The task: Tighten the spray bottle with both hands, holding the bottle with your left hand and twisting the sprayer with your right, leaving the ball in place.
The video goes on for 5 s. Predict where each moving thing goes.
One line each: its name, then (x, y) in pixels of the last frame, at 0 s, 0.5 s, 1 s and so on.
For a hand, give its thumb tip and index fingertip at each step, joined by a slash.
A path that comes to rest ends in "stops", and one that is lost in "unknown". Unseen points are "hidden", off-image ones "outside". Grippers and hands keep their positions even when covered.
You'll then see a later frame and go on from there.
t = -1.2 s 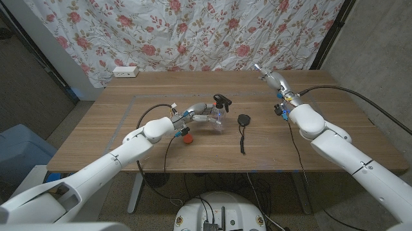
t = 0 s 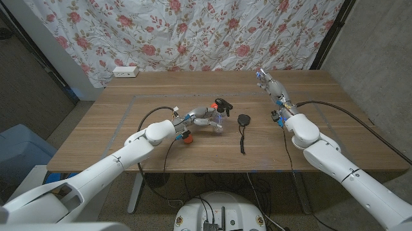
left robot hand: (221, 127)/(222, 114) (221, 128)/(222, 114) (221, 129)/(222, 115) (221, 129)/(222, 116) (221, 128)/(222, 116) (221, 128)/(221, 116) (220, 129)/(221, 116) (217, 131)/(219, 115) (214, 129)/(217, 112) (211, 126)/(214, 109) (205, 119)/(207, 103)
right robot hand: (261, 69)/(257, 73) (262, 72)/(257, 75) (262, 75)/(257, 78) (262, 77)/(258, 80) (263, 79)/(258, 82) (262, 81)/(258, 84) (261, 81)/(257, 85) (262, 83)/(258, 86) (264, 83)/(260, 86) (267, 83)/(263, 87) (268, 82)/(263, 86)

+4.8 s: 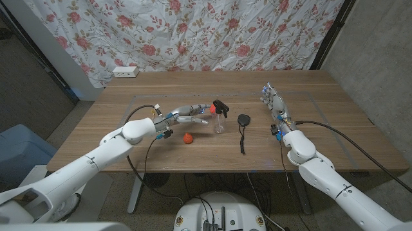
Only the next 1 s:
left robot hand: (208, 123)/(210, 106) (202, 114)/(202, 99) (192, 106)/(194, 94)

